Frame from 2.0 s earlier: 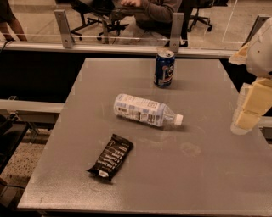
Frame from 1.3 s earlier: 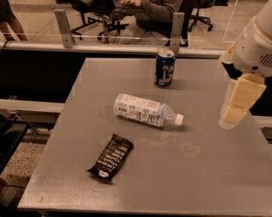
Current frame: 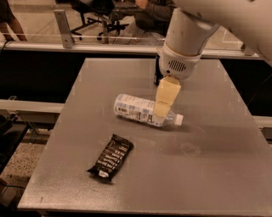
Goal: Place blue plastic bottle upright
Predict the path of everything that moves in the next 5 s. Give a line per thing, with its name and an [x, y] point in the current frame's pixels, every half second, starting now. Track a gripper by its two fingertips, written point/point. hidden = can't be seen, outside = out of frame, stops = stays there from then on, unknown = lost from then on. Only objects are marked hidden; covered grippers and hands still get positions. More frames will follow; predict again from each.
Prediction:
clear plastic water bottle: [147, 111] [147, 111] [147, 111] [147, 111] [147, 111] [149, 102] [152, 93] [152, 81] [151, 76] [154, 77] [156, 78]
robot gripper with yellow fingers: [158, 121]/[164, 71] [150, 129]/[158, 80] [148, 132]/[156, 88] [149, 131]/[156, 95] [150, 131]/[156, 102] [155, 120]/[160, 94] [160, 108]/[165, 85] [164, 94]/[162, 72] [167, 86]/[158, 65] [171, 83]/[157, 64] [175, 81]/[156, 62]

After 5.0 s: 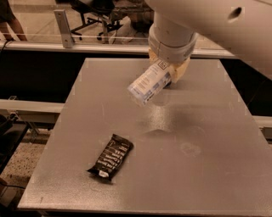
clear plastic water bottle: [156, 78] [157, 75] [159, 68] [161, 63] [161, 62] [159, 60] [159, 58] [160, 59] [158, 62] [158, 67] [158, 73]
robot gripper with yellow fingers: [175, 81]/[156, 62] [175, 78]/[156, 60] [177, 69]/[156, 53] [178, 61]/[155, 47] [176, 57]/[151, 46] [170, 50]/[147, 48] [168, 45]/[145, 49] [167, 48]/[145, 53] [165, 50]/[143, 57] [167, 55]/[143, 62] [169, 60]/[144, 68]

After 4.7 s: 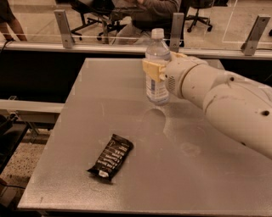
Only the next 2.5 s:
clear plastic water bottle: [158, 69] [159, 76] [160, 82] [162, 85] [162, 86] [165, 88]
robot gripper with yellow fingers: [167, 56]/[143, 63] [169, 63]/[144, 70] [171, 69]/[146, 77] [174, 72]/[148, 80] [174, 73]/[148, 81] [188, 69]/[134, 90]

